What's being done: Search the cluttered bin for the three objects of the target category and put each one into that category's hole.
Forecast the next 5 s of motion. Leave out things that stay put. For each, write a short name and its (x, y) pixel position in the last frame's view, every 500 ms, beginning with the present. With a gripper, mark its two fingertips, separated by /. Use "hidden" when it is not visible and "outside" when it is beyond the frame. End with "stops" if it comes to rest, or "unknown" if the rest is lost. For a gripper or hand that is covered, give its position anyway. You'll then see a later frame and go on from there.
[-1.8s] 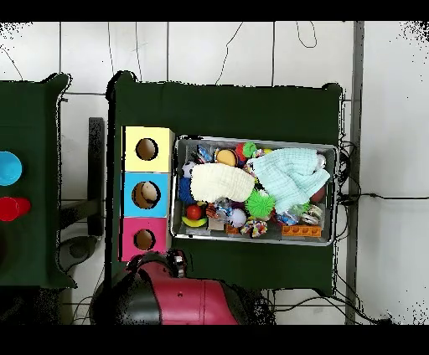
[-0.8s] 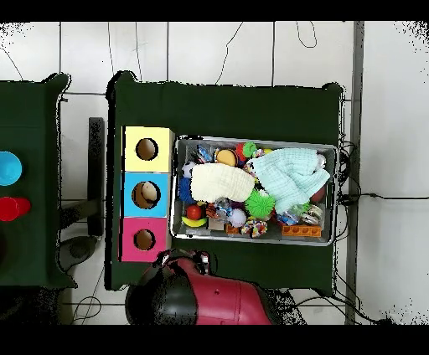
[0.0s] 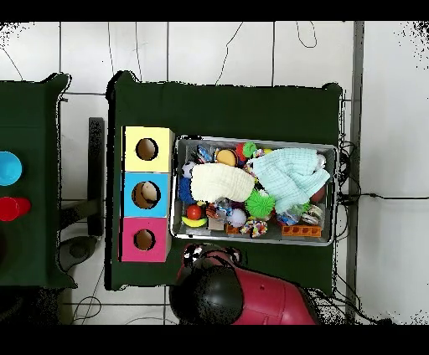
gripper: (207, 244)/(223, 246) (218, 248)/(234, 249) (210, 253)/(226, 253) (199, 254)/(214, 253) (196, 239)/(211, 238) (193, 220)/(208, 218) (194, 208)/(209, 206) (197, 196)/(212, 194) stops

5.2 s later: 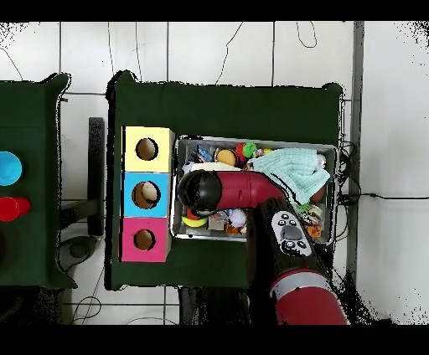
gripper: (198, 193)/(211, 190) (197, 184)/(209, 182) (196, 186)/(209, 183) (198, 180)/(212, 178) (200, 167)/(215, 164) (202, 157)/(216, 155) (202, 159)/(216, 156) (203, 149)/(217, 147) (206, 145)/(220, 143) (210, 138)/(224, 136) (215, 126)/(229, 124)

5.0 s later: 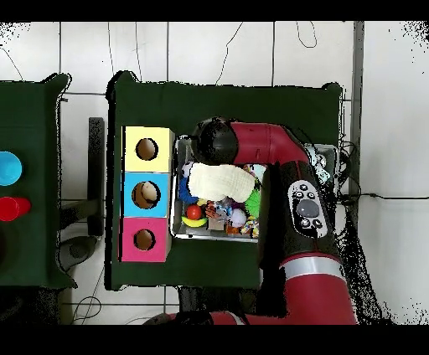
gripper: (215, 125)/(229, 123) (213, 131)/(227, 129) (211, 136)/(225, 134) (211, 139)/(224, 137) (208, 149)/(221, 147) (205, 161)/(217, 159) (205, 158)/(217, 156) (204, 157)/(217, 155) (205, 155)/(217, 154) (203, 152)/(216, 150) (203, 146)/(216, 144)

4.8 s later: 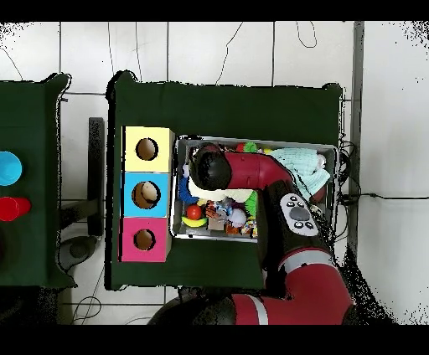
gripper: (203, 149)/(216, 147) (204, 143)/(216, 141) (203, 148)/(215, 146) (203, 149)/(216, 147) (203, 149)/(215, 147) (206, 149)/(212, 148) (206, 150)/(212, 150) (208, 162)/(214, 161) (210, 169)/(216, 169) (211, 171)/(218, 170) (208, 175)/(215, 174)

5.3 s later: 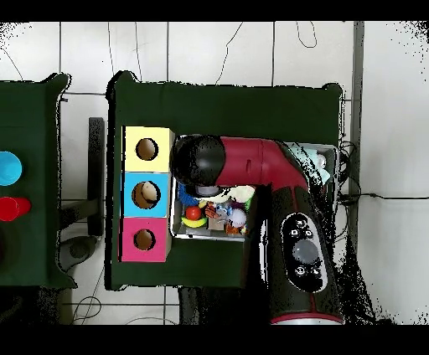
gripper: (207, 174)/(214, 173) (200, 175)/(208, 174) (188, 179)/(196, 177) (178, 191)/(186, 190) (175, 200)/(183, 199) (172, 201)/(179, 200) (162, 204)/(169, 204) (156, 204)/(164, 204) (150, 194)/(158, 194) (144, 191)/(151, 190) (144, 189)/(151, 189)

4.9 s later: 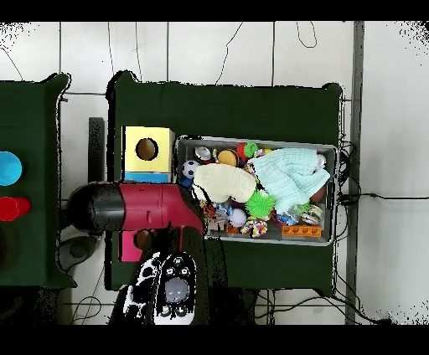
gripper: (143, 189)/(150, 189) (145, 194)/(152, 194) (143, 195)/(150, 195) (140, 198)/(147, 198) (140, 197)/(147, 197) (138, 196)/(150, 196) (137, 196)/(151, 197) (140, 197)/(154, 197) (155, 201)/(170, 203) (192, 196)/(207, 200) (219, 217)/(233, 222)

